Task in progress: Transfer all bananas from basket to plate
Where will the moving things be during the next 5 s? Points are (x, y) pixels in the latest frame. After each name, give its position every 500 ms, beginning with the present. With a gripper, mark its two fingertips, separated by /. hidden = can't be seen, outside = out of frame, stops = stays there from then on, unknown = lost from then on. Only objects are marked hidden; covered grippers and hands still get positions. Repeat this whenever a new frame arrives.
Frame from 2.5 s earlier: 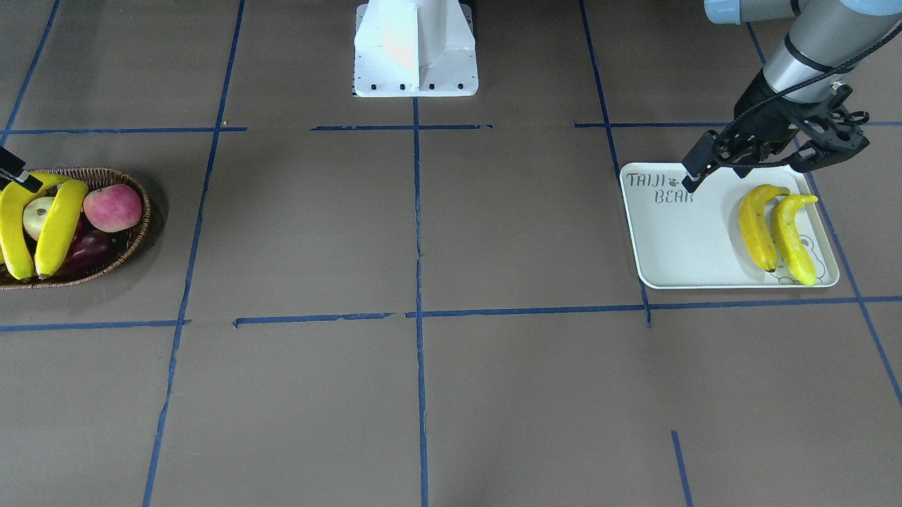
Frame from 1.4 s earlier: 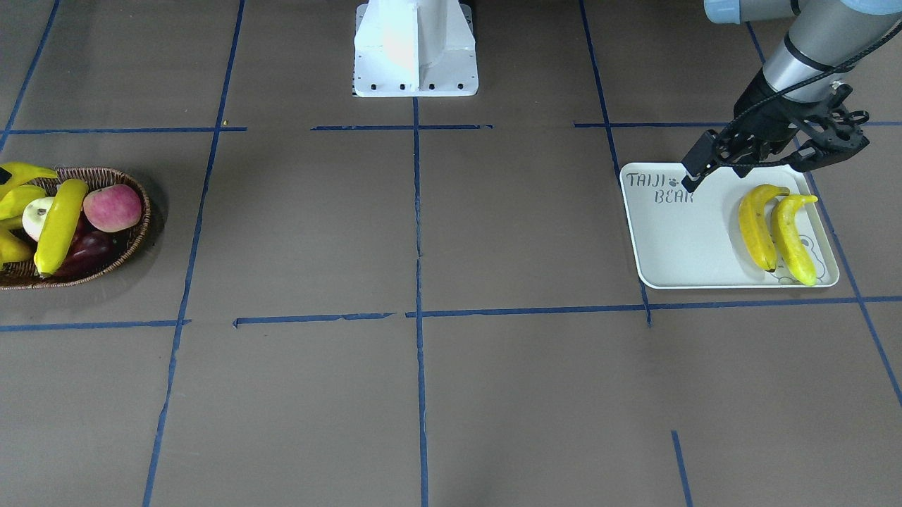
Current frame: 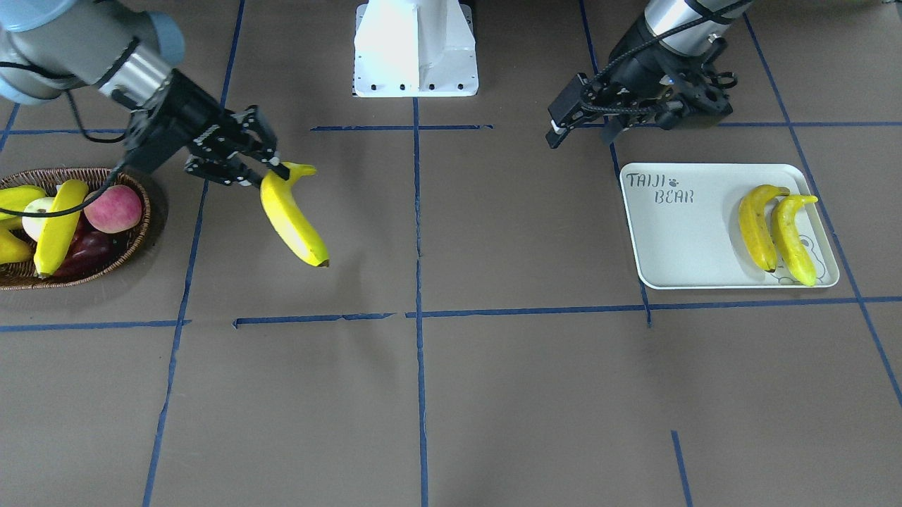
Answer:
yellow banana: (290, 217) (340, 197) (390, 177) (416, 166) (417, 165) (417, 165) (420, 165) (477, 187) (576, 225) (632, 233) (683, 237)
robot's left gripper: (601, 141)/(553, 143) (540, 144)/(493, 146) (501, 154)/(455, 158) (454, 162)/(407, 166) (435, 172)/(388, 175) (417, 171)/(386, 173) (410, 173)/(393, 173) (446, 200)/(430, 202) (564, 239)/(549, 242) (683, 248)/(668, 251) (728, 232)/(714, 237)
robot's right gripper: (287, 175)/(271, 187) (391, 144)/(372, 155) (409, 128)/(391, 140) (411, 126)/(393, 138) (412, 123)/(394, 135) (412, 122)/(394, 134) (419, 106)/(383, 131) (419, 91)/(373, 124) (404, 79)/(359, 113) (402, 78)/(356, 112) (370, 88)/(324, 118)

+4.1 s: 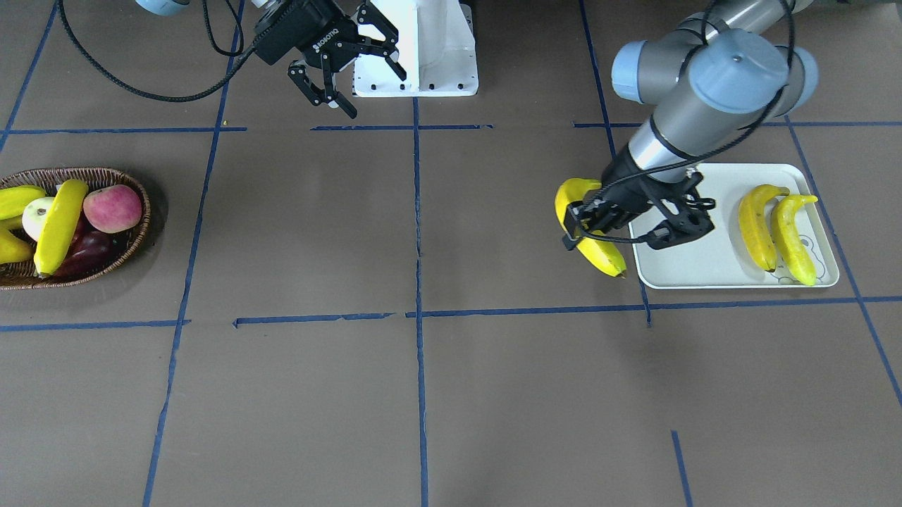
yellow banana: (586, 230) (637, 234) (688, 238) (729, 241) stops
robot's left gripper: (580, 242)/(565, 245) (691, 246)/(676, 249) (731, 233)/(716, 237) (749, 233)/(718, 244) (750, 226)/(706, 240) (723, 189)/(678, 199) (685, 175)/(641, 186) (673, 174)/(629, 184) stops
robot's right gripper: (404, 78)/(358, 113) (401, 78)/(356, 112) (363, 91)/(317, 120) (304, 120)/(257, 141) (247, 143)/(198, 156) (162, 154)/(106, 164) (110, 172)/(48, 173) (92, 195)/(28, 187) (90, 218)/(27, 209) stops

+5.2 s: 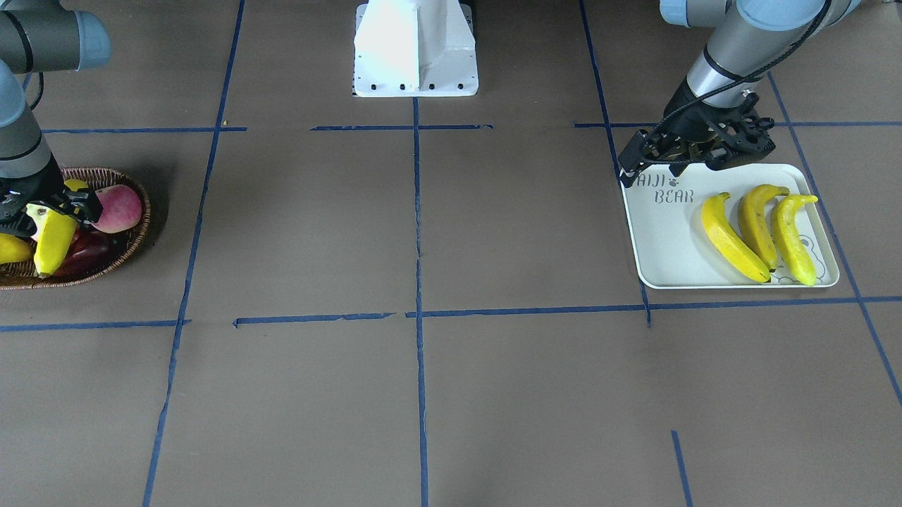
yellow banana: (59, 227) (53, 222) (62, 205) (101, 164) (170, 134) (293, 122) (354, 102) (371, 90) (388, 78) (399, 70) (400, 70)
robot's left gripper: (671, 174)/(626, 184) (670, 174)/(625, 184) (670, 174)/(626, 184) (670, 174)/(625, 184) (621, 169)/(578, 179) (564, 152)/(525, 159) (522, 137)/(488, 138) (474, 117)/(435, 113) (437, 89)/(395, 81) (425, 89)/(384, 81) (411, 85)/(377, 79)
robot's right gripper: (87, 223)/(28, 213) (75, 222)/(46, 217) (66, 199)/(35, 195) (81, 150)/(49, 153) (184, 110)/(158, 123) (308, 105)/(288, 121) (381, 77)/(362, 95) (405, 56)/(388, 76) (408, 51)/(390, 72) stops

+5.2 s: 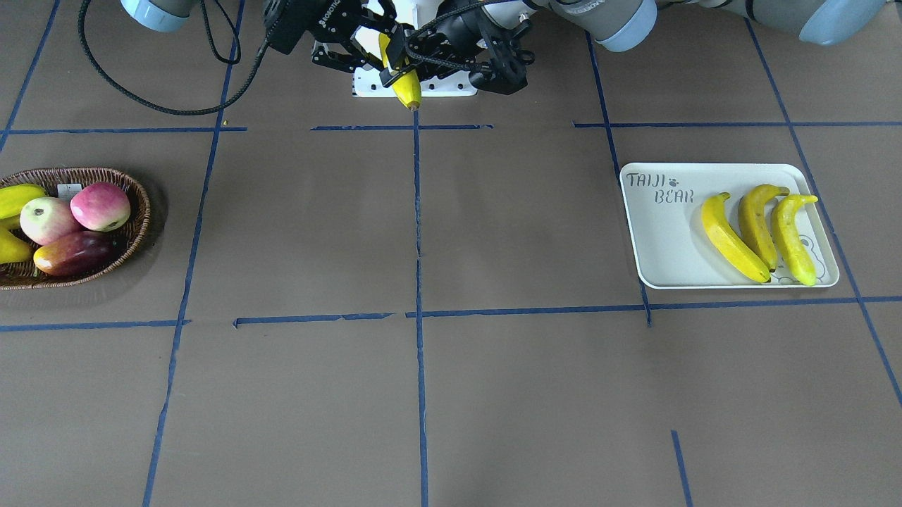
yellow banana: (400, 70) (433, 106) (465, 141) (520, 167) (598, 184) (677, 201) (683, 217) stops
robot's left gripper: (404, 85)/(380, 80) (403, 85)/(385, 81) (442, 138)/(426, 139) (561, 193)/(545, 199) (657, 210)/(641, 217) (690, 216)/(675, 225) (690, 225)/(674, 235) (703, 224)/(664, 244) (716, 221)/(672, 236) (856, 228)/(794, 234) outside
robot's right gripper: (409, 47)/(391, 68) (409, 27)/(377, 70) (388, 1)/(353, 50) (330, 11)/(293, 56) (286, 63)/(247, 98) (278, 77)/(238, 110) (278, 77)/(237, 110) (266, 86)/(224, 116) (190, 134)/(135, 155) (41, 187)/outside outside

